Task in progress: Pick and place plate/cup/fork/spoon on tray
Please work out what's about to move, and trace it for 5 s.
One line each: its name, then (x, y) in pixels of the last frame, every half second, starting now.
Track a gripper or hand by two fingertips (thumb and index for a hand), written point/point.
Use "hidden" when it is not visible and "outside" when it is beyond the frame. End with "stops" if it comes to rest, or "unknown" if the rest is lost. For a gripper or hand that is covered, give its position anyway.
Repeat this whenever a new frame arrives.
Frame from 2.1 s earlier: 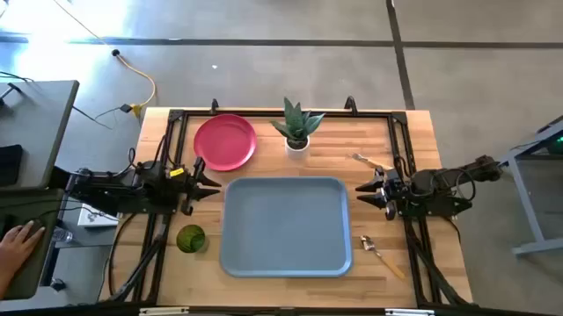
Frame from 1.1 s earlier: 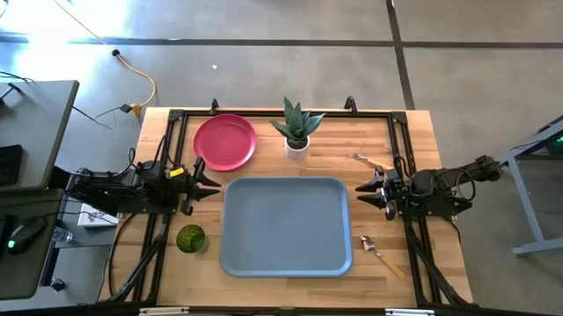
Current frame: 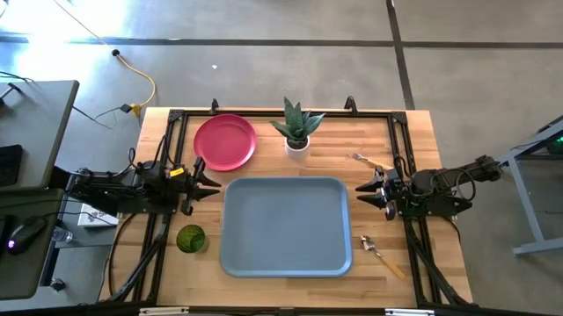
robot's left gripper: (221, 187)/(220, 191) (221, 187)/(220, 191) (221, 187)/(220, 191) (222, 179)/(221, 183) (219, 168)/(218, 171) (218, 165)/(217, 168) (209, 148)/(209, 153) (212, 142)/(215, 149) (220, 144)/(224, 151) (228, 156)/(231, 162) (229, 159)/(233, 164)
robot's right gripper: (358, 197)/(356, 190) (358, 197)/(356, 190) (358, 197)/(356, 190) (358, 197)/(356, 190) (358, 197)/(356, 190) (358, 197)/(356, 190) (358, 197)/(356, 190) (358, 196)/(356, 189) (365, 189)/(362, 182) (365, 180)/(363, 174) (364, 181)/(362, 174)

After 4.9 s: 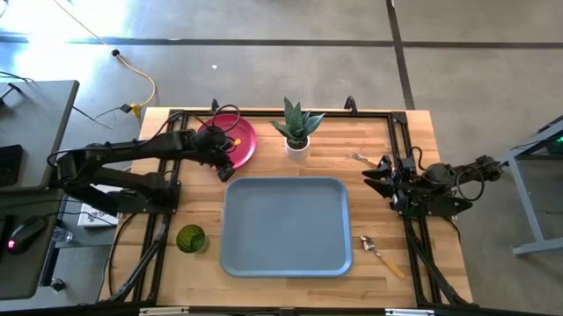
pink round plate: (225, 142) (225, 142) (225, 142) (224, 141) (222, 140) (227, 137) (231, 133) (243, 141) (255, 148) (266, 158) (275, 179)
robot's left gripper: (230, 159)/(234, 164) (228, 162)/(233, 167) (228, 165)/(232, 171) (226, 166)/(229, 172) (228, 167)/(228, 168) (234, 164)/(234, 165) (238, 156)/(238, 156) (242, 149)/(242, 149) (249, 160)/(249, 160) (250, 193)/(250, 193) (263, 217)/(263, 217)

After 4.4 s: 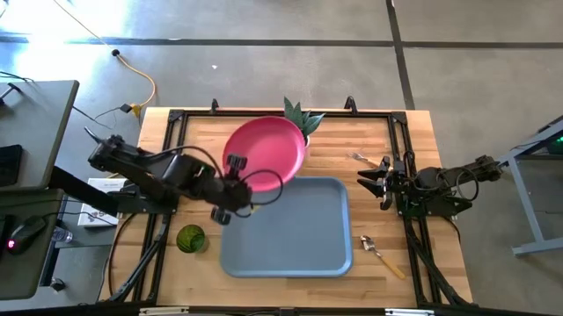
pink round plate: (264, 154) (273, 175) (282, 196) (289, 214) (286, 217) (283, 220) stops
hand on the right: outside outside outside outside outside outside outside (553, 18)/(548, 19) (548, 33)/(542, 33) (550, 53)/(546, 51) (534, 61)/(529, 60)
robot's left gripper: (249, 188)/(249, 188) (261, 212)/(261, 212) (265, 233)/(265, 233) (262, 236)/(262, 236) (260, 242)/(260, 242) (260, 245)/(260, 245) (260, 247)/(259, 249) (260, 245)/(259, 246) (265, 233)/(264, 235) (268, 205)/(268, 206) (257, 172)/(257, 174)
robot's right gripper: (358, 180)/(358, 174) (358, 179)/(358, 172) (357, 179)/(358, 173) (357, 179)/(358, 173) (357, 179)/(358, 173) (357, 179)/(358, 173) (357, 179)/(358, 173) (358, 178)/(358, 172) (361, 174)/(361, 168) (370, 166)/(370, 159) (383, 143)/(386, 137)

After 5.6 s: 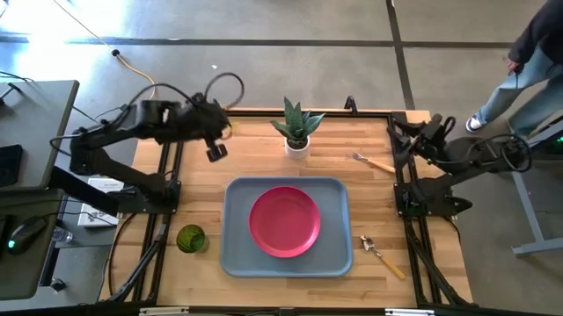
hand on the right: (515, 71)/(509, 71) (529, 71)/(523, 68) (538, 65)/(532, 65) outside outside outside outside outside (552, 45)/(546, 42) outside outside
robot's left gripper: (225, 124)/(226, 126) (213, 110)/(214, 112) (218, 116)/(219, 117) (222, 121)/(223, 122) stops
robot's right gripper: (386, 129)/(392, 122) (376, 136)/(383, 131) (365, 153)/(370, 149) (360, 159)/(365, 154) (361, 163)/(366, 156) (368, 167)/(373, 160) (369, 167)/(375, 160) (370, 166)/(375, 159) (373, 170)/(378, 164) (374, 167)/(375, 166) (370, 170)/(371, 170)

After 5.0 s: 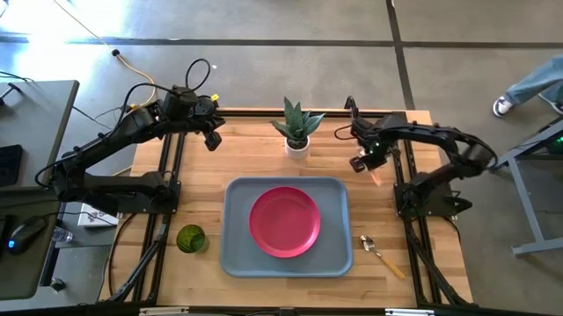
fork with wooden handle: (369, 165) (360, 165) (350, 180) (343, 196) (334, 211) (329, 221) (327, 227) (327, 231) stops
hand on the right: outside outside outside outside outside outside outside (545, 14)/(539, 12) (531, 5)/(526, 5) outside (537, 6)/(532, 6)
robot's right gripper: (369, 170)/(370, 170) (359, 171)/(360, 171) (348, 185)/(348, 185) (342, 203)/(343, 204) (329, 216)/(330, 216) (328, 225)/(330, 225) (328, 231)/(330, 231) (327, 234)/(329, 234) (326, 237)/(327, 237) stops

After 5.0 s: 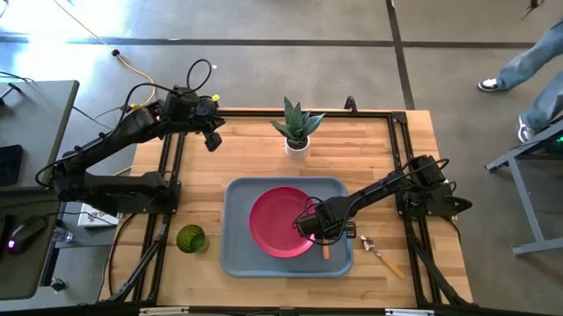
hand on the right: (537, 4)/(532, 5) (528, 23)/(522, 22) (518, 41)/(511, 39) (516, 48)/(509, 45) (516, 51)/(509, 48) (525, 54)/(519, 52) (548, 62)/(542, 59) (560, 64)/(556, 62) (561, 62)/(558, 60) (561, 53)/(556, 51) outside
robot's left gripper: (224, 120)/(224, 122) (224, 120)/(224, 122) (224, 120)/(224, 122) (224, 120)/(224, 122) (224, 120)/(225, 122) (224, 120)/(225, 122) (224, 120)/(225, 122) (223, 116)/(224, 118) (216, 92)/(219, 97) (201, 114)/(203, 121) (192, 167)/(193, 173)
robot's right gripper: (323, 238)/(327, 238) (324, 237)/(329, 238) (323, 237)/(330, 237) (323, 235)/(330, 236) (323, 235)/(330, 236) (324, 234)/(332, 236) (326, 234)/(331, 235) (324, 225)/(330, 226) (327, 206)/(333, 206) (337, 187)/(342, 186) (338, 176)/(343, 174)

